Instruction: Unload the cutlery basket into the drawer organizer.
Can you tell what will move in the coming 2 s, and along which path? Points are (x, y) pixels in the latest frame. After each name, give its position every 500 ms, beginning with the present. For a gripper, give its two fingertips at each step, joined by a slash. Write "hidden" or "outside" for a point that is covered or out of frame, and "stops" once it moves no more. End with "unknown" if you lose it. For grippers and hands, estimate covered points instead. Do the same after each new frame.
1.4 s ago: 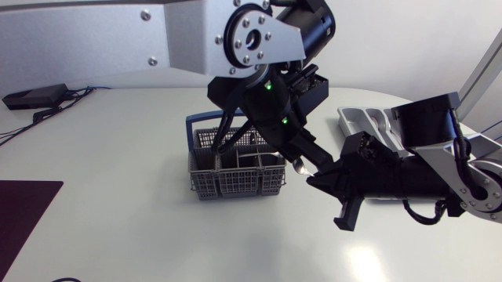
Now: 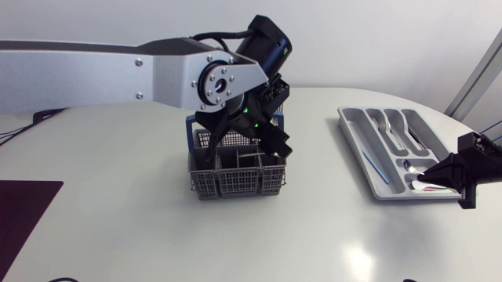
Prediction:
small metal teaspoon: (425, 174) (433, 177) (440, 179) (435, 187) (435, 187)
robot's left gripper: (257, 124)/(276, 142) (255, 125)/(273, 143) (256, 128)/(273, 148) (263, 132)/(276, 155) (261, 138)/(268, 161)
robot's right gripper: (417, 180)/(417, 180) (433, 183)/(433, 183) (435, 182)/(435, 180) (432, 190)/(433, 179) (423, 199)/(425, 184)

